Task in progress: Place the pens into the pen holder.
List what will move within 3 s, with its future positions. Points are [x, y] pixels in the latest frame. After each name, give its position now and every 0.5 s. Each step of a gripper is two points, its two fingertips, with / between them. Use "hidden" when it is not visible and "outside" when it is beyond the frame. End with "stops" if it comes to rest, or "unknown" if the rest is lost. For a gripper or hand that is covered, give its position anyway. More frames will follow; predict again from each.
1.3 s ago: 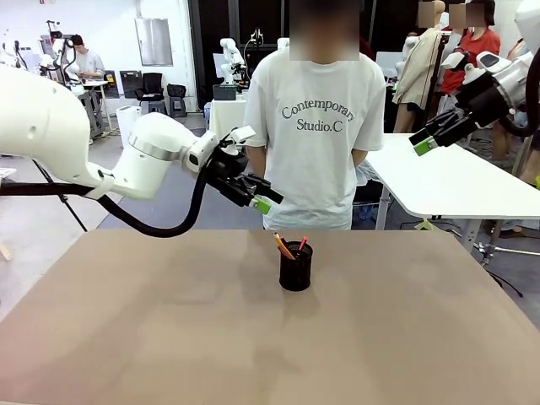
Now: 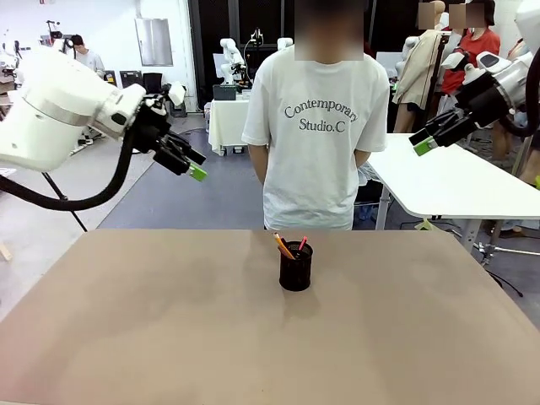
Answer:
robot's left gripper: [205, 178]/[206, 162] [185, 167]/[185, 151] [174, 162]/[173, 145] [166, 161]/[165, 144] stops

